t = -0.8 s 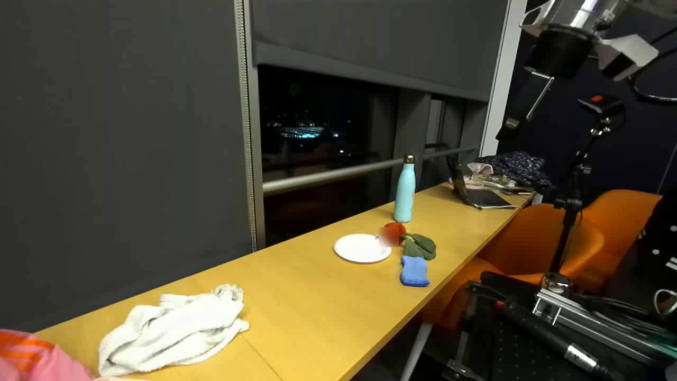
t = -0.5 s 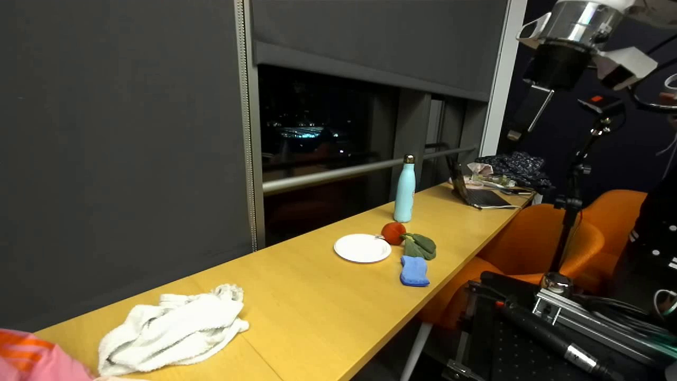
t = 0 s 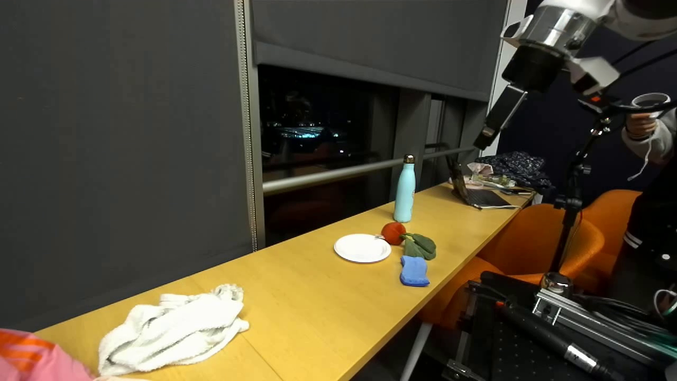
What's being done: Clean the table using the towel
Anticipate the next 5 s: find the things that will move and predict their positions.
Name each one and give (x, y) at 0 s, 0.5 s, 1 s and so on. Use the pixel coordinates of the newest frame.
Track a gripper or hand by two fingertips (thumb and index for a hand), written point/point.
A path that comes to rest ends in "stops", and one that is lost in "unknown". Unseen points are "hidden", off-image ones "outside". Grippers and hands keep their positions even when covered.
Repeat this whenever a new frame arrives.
white towel: (175, 331) (175, 331) (175, 331) (175, 331) (175, 331) (175, 331) (175, 331) (173, 331) (179, 324) (197, 307) (227, 283)
human hand: (646, 115)/(633, 119) (662, 142)/(647, 147) outside outside outside outside outside outside outside outside outside
gripper: (484, 144)/(478, 148) (409, 167)/(406, 170) (338, 172)/(336, 170) (313, 227)/(307, 232) (286, 257)/(279, 275) (244, 266)/(234, 289) (211, 275)/(198, 301) (202, 299)/(192, 323) (195, 301)/(192, 309) (223, 295)/(222, 296) (248, 276)/(248, 276)

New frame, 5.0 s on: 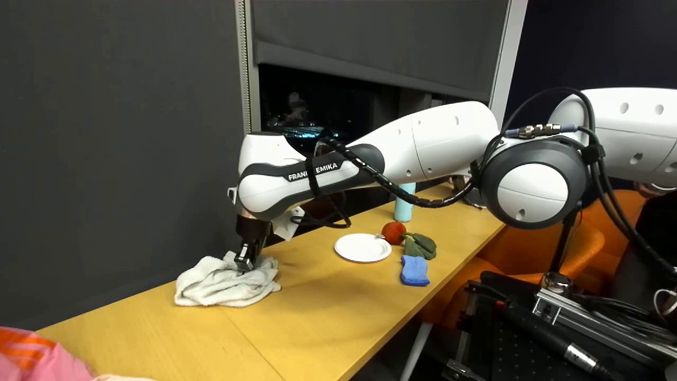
white towel: (227, 283) (251, 266) (252, 278) (259, 298) (287, 288) (311, 278) (309, 268) (286, 271) (240, 280) (217, 289) (254, 285)
gripper: (248, 276)/(248, 276) (271, 261)/(271, 262) (272, 273)/(271, 273) (280, 291)/(279, 291) (305, 284)/(305, 285) (328, 270)/(328, 271) (325, 260)/(324, 261) (304, 264)/(303, 265) (260, 275)/(259, 275) (237, 284)/(236, 285) (272, 280)/(271, 280)

